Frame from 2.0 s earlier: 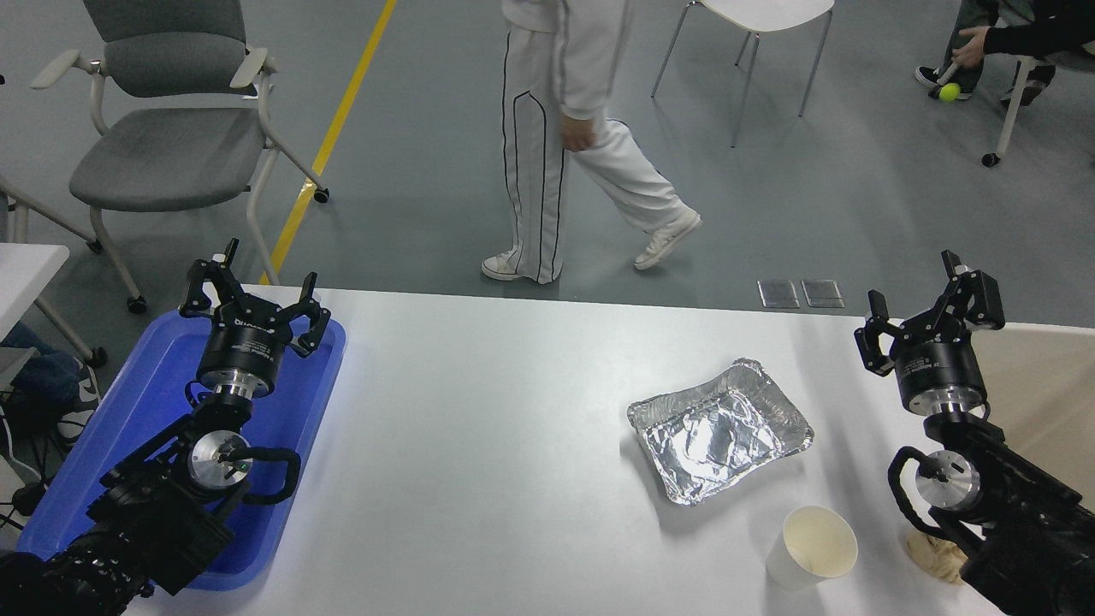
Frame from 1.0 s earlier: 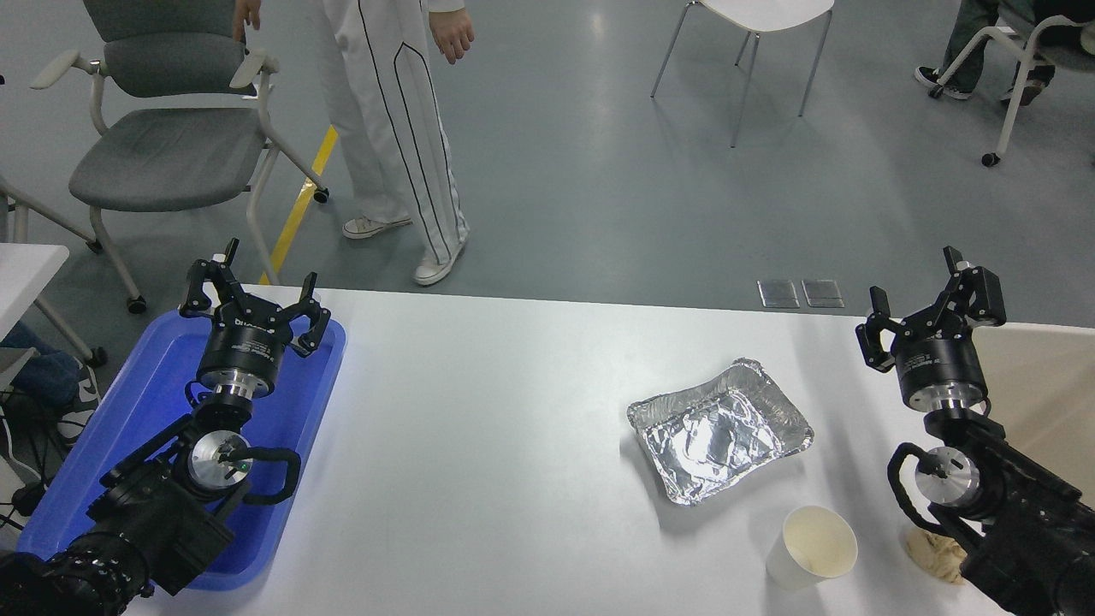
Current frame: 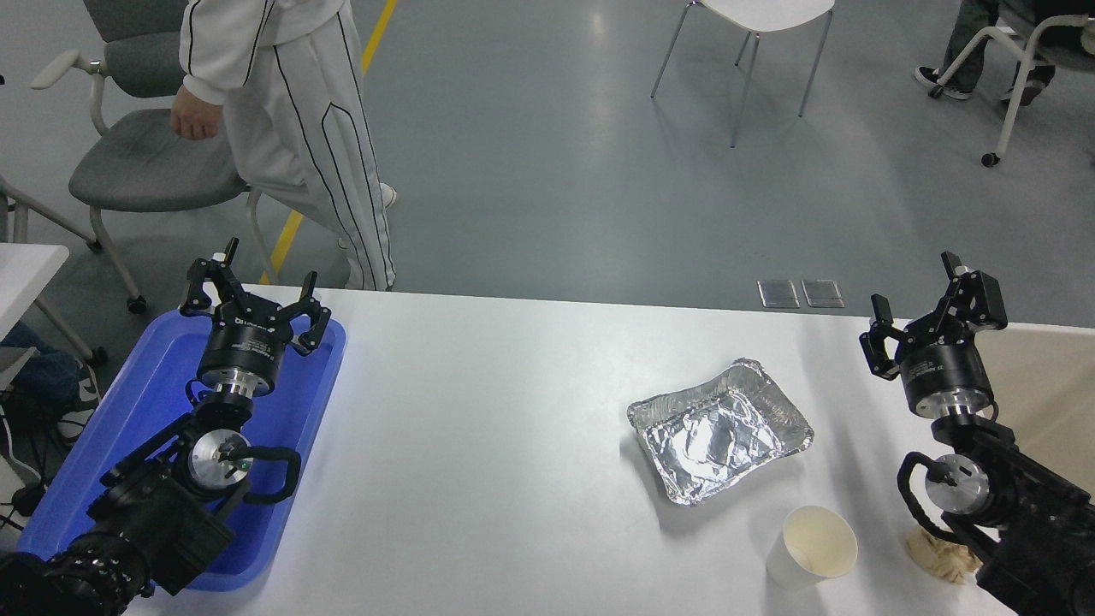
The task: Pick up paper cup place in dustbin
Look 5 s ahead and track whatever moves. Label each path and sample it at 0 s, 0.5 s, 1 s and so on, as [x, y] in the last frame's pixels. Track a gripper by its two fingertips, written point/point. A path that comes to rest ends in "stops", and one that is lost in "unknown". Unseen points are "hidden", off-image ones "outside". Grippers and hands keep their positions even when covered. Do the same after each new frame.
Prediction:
robot's right gripper: [939, 255]/[876, 295] [905, 231]/[870, 285] [879, 262]/[886, 315] [837, 294]/[872, 339] [830, 349]/[901, 371] [872, 350]/[962, 351] [892, 348]/[988, 343] [892, 392]/[986, 393] [847, 468]/[929, 473] [822, 517]/[899, 518] [810, 538]/[875, 540]

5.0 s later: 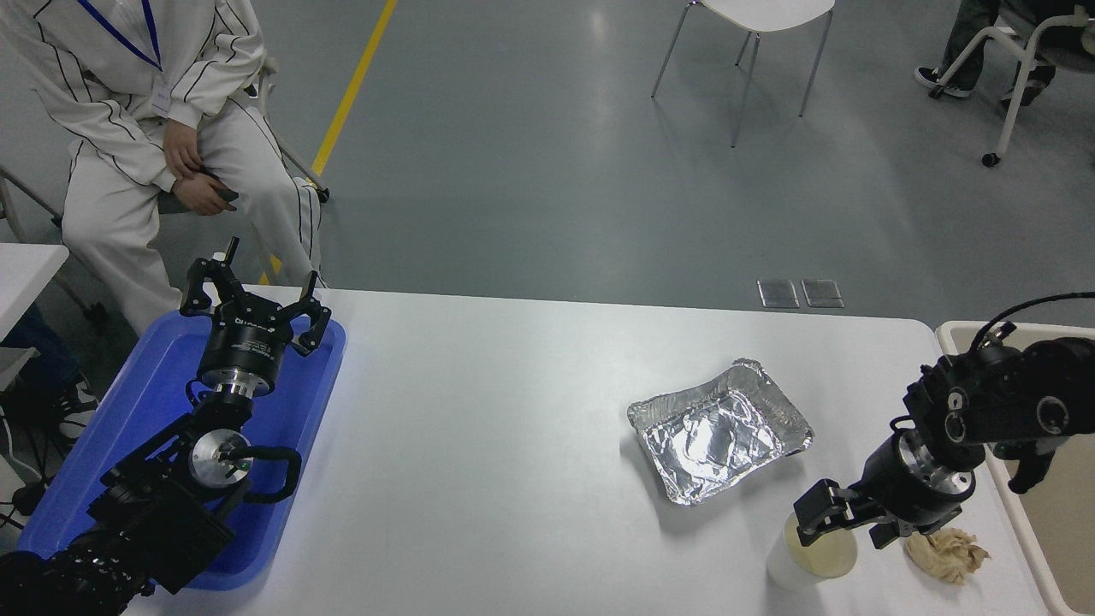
white paper cup: [811, 548] [811, 548] [806, 539] [837, 474] [869, 383] [881, 325] [908, 312] [951, 318] hidden hidden hidden
robot's right gripper: [810, 538]/[875, 539] [840, 552]/[840, 552] [838, 546]/[838, 546] [870, 483]/[870, 483] [911, 397]/[911, 397] [921, 326]/[921, 326] [943, 315]/[943, 315] [1050, 333]/[1050, 333] outside outside outside

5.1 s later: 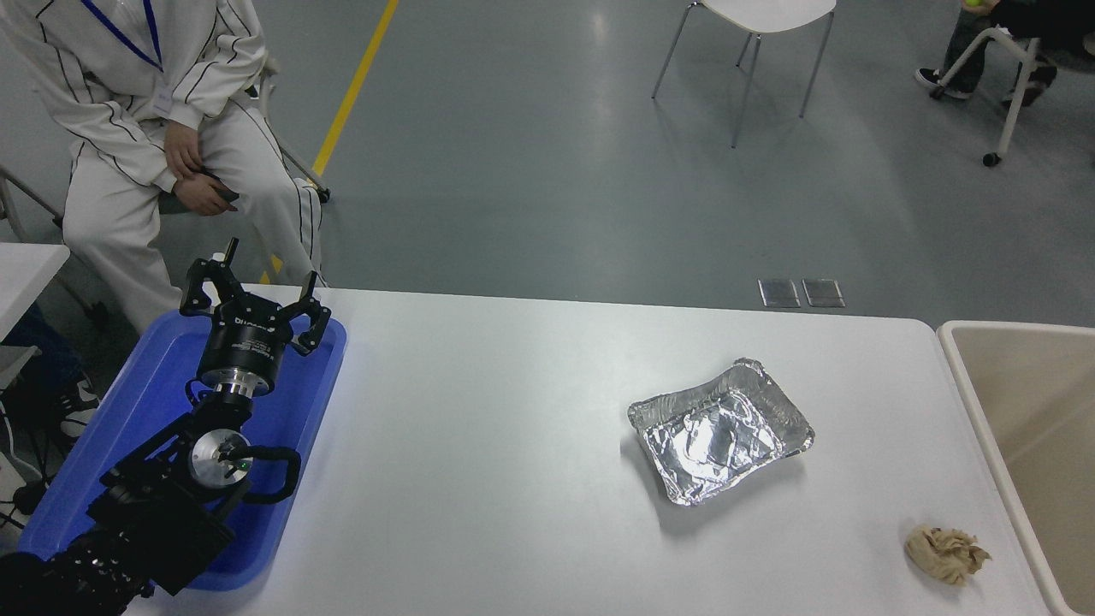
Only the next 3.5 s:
robot's right gripper: outside outside outside outside outside [1071, 394]/outside [1004, 389]/outside [944, 368]/[1047, 377]

